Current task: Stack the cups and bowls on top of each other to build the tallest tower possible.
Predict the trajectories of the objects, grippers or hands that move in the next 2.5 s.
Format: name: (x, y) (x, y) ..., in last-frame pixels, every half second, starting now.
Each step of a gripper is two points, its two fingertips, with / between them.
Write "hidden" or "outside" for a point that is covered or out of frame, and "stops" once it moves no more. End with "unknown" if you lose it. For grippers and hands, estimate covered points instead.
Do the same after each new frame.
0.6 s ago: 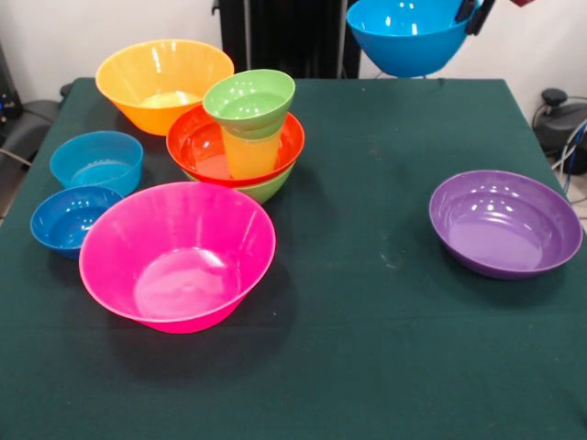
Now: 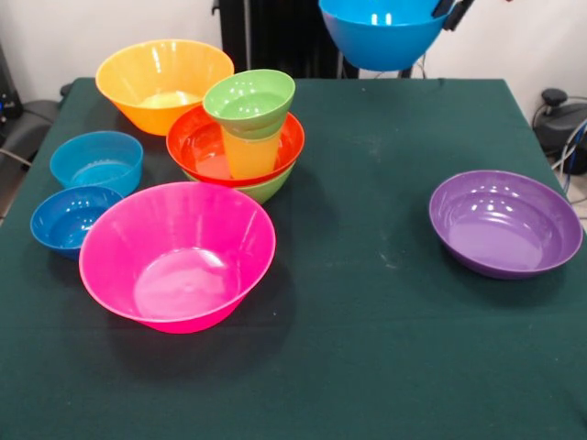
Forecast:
large blue bowl: (385, 26) (383, 20) (383, 17) (384, 20) (386, 29) (389, 39)
gripper: (445, 23)/(445, 23) (446, 14)/(446, 14) (448, 11)/(448, 11) (450, 14)/(450, 14) (454, 21)/(454, 21) (459, 28)/(459, 28)

